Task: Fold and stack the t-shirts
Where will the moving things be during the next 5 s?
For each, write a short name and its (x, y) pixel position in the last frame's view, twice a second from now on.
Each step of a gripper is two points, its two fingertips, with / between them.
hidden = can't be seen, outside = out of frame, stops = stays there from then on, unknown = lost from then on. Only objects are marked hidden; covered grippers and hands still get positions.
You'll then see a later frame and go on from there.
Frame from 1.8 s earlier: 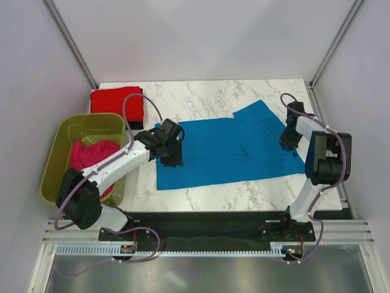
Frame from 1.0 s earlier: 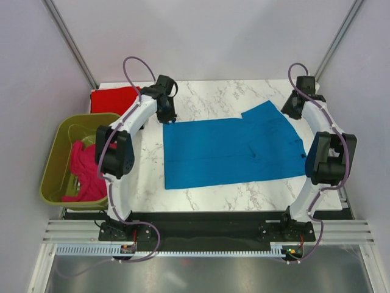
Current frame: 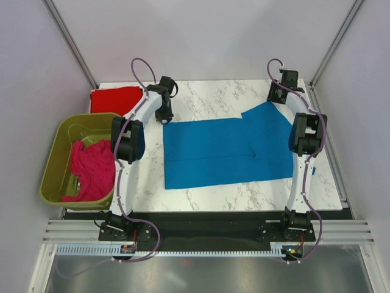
blue t-shirt: (237, 150) (237, 150) (237, 150) (237, 150) (238, 151) (238, 152) (240, 157) (241, 159) stops
robot's left gripper: (163, 123)/(167, 123) (163, 125)/(167, 125) (166, 125)/(166, 125) (165, 124)/(165, 124) (163, 132)/(163, 132) (164, 132)/(164, 132) (166, 149)/(166, 149) (163, 151)/(163, 151) (159, 150)/(163, 150) (163, 147)/(167, 146) (167, 149)/(168, 149)
robot's right gripper: (268, 99)/(274, 101) (269, 99)/(270, 100) (271, 100)/(271, 100) (280, 95)/(280, 95) (286, 105)/(286, 105) (300, 103)/(300, 103) (299, 127)/(299, 127) (299, 134)/(299, 134) (298, 144)/(298, 144) stops

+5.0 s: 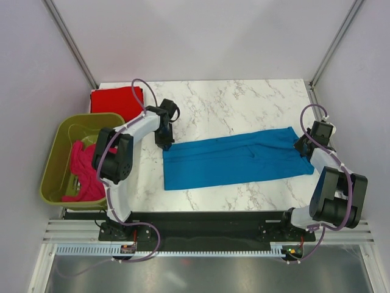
robot's left gripper: (166, 150)/(168, 149) (166, 157)/(167, 157) (166, 156)/(167, 156) (165, 160)/(167, 159) (163, 160)/(167, 159) (165, 161)/(168, 160) (164, 163)/(166, 163) (164, 165)/(165, 165) (163, 163)/(165, 163) (185, 149)/(187, 149) (186, 162)/(188, 162)
robot's right gripper: (297, 146)/(297, 146) (297, 145)/(297, 145) (297, 139)/(297, 139) (297, 139)/(297, 139) (296, 139)/(296, 139) (296, 139)/(296, 139) (296, 140)/(296, 140) (297, 139)/(297, 139) (300, 144)/(302, 146) (273, 132)/(278, 134) (261, 135)/(266, 135)

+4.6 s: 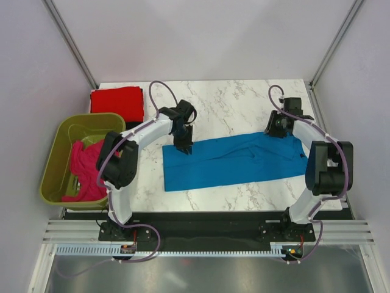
blue t-shirt: (240, 160) (240, 160) (240, 160) (240, 160) (239, 161) (237, 162) (234, 163) stops
robot's left gripper: (188, 153)/(191, 153) (186, 162)/(188, 162) (185, 162)/(187, 161) (185, 162)/(187, 161) (185, 162)/(187, 161) (184, 161)/(187, 161) (180, 160)/(182, 160) (181, 154)/(183, 153) (182, 156)/(185, 156) (189, 158)/(191, 158) (188, 160)/(190, 160)
robot's right gripper: (265, 133)/(270, 134) (260, 135)/(266, 135) (262, 137)/(262, 137) (266, 134)/(266, 134) (273, 149)/(273, 149) (272, 159)/(272, 159) (272, 157)/(276, 158) (272, 150)/(275, 151) (267, 163)/(269, 165) (263, 162)/(267, 165) (259, 158)/(264, 159)

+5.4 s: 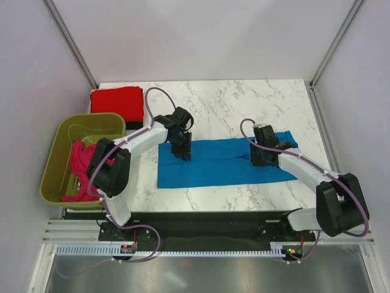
blue t-shirt: (232, 162) (232, 162) (232, 162) (232, 162) (232, 162) (230, 160) (224, 150) stops
robot's left gripper: (188, 160)/(190, 160) (187, 161)/(190, 161) (187, 160)/(190, 160) (187, 160)/(190, 160) (190, 156)/(192, 156) (184, 152)/(187, 152) (181, 138)/(184, 138) (221, 134)/(226, 134) (239, 149)/(246, 149) (243, 150)/(250, 149) (245, 152)/(250, 150)
robot's right gripper: (252, 162)/(258, 162) (253, 164)/(259, 163) (258, 166)/(258, 166) (256, 168)/(256, 168) (251, 155)/(256, 156) (251, 144)/(254, 144) (245, 130)/(248, 131) (281, 134)/(287, 137) (283, 143)/(289, 148) (279, 145)/(284, 150) (278, 146)/(282, 150)

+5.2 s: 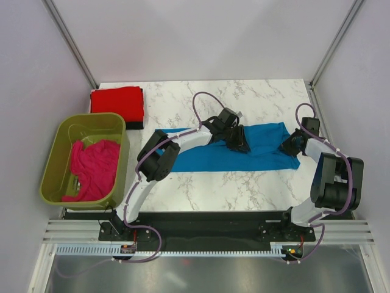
robot's left gripper: (247, 151)/(250, 151) (248, 151)/(248, 151) (246, 150)/(246, 150) (243, 150)/(243, 150) (241, 152)/(241, 152) (239, 154)/(239, 154) (234, 155)/(236, 155) (218, 139)/(220, 138) (202, 136)/(205, 135) (202, 135)/(204, 135) (197, 134)/(200, 133)
robot's right gripper: (279, 148)/(280, 150) (280, 147)/(280, 147) (280, 147)/(280, 147) (274, 147)/(274, 147) (274, 154)/(274, 154) (274, 165)/(274, 165) (275, 155)/(279, 158) (281, 123)/(287, 126) (280, 125)/(285, 126) (286, 126)/(287, 127) (282, 113)/(285, 114)

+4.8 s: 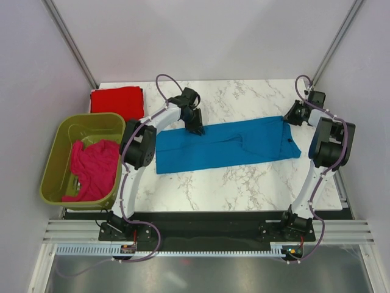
blue t-shirt: (226, 145) (228, 142) (228, 142) (229, 148) (229, 141) (230, 137) (232, 138) (236, 142) (238, 140) (237, 141) (232, 145)
robot's left gripper: (201, 134)/(204, 133) (192, 134)/(196, 134) (186, 159)/(189, 158) (185, 175)/(189, 174) (195, 167)/(199, 166) (196, 171)/(200, 171) (202, 184)/(206, 184) (214, 195)/(218, 196) (232, 187)/(236, 187) (198, 164)/(201, 164) (183, 183)/(186, 183)
robot's right gripper: (283, 120)/(284, 120) (287, 110)/(291, 113) (286, 128)/(286, 128) (282, 145)/(282, 145) (279, 127)/(279, 127) (277, 107)/(280, 109) (289, 110)/(290, 110) (287, 108)/(287, 108) (283, 100)/(285, 101) (286, 99)/(290, 102) (254, 132)/(257, 134)

